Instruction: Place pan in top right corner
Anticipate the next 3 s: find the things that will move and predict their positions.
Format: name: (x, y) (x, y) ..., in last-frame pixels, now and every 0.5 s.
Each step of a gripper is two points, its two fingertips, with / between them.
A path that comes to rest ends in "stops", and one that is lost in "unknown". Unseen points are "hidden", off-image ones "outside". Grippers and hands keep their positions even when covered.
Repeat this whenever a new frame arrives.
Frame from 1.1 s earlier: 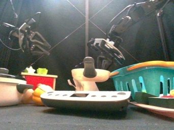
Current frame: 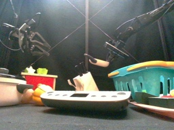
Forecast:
toy frying pan with gray handle: (98, 62) (102, 76) (106, 82) (107, 83) (107, 84) (108, 86) (108, 89)
cream toy knife block: (85, 82) (85, 82) (76, 84) (72, 86) (70, 86) stops
teal basket with orange handles: (146, 81) (146, 81) (146, 81) (147, 79) (147, 78) (148, 78) (149, 79)
robot's right gripper: (105, 61)/(106, 62) (107, 76)/(109, 77) (113, 81)/(115, 81) (115, 81)/(117, 82) (114, 82)/(116, 83) (112, 82)/(118, 84) (108, 78)/(115, 80)

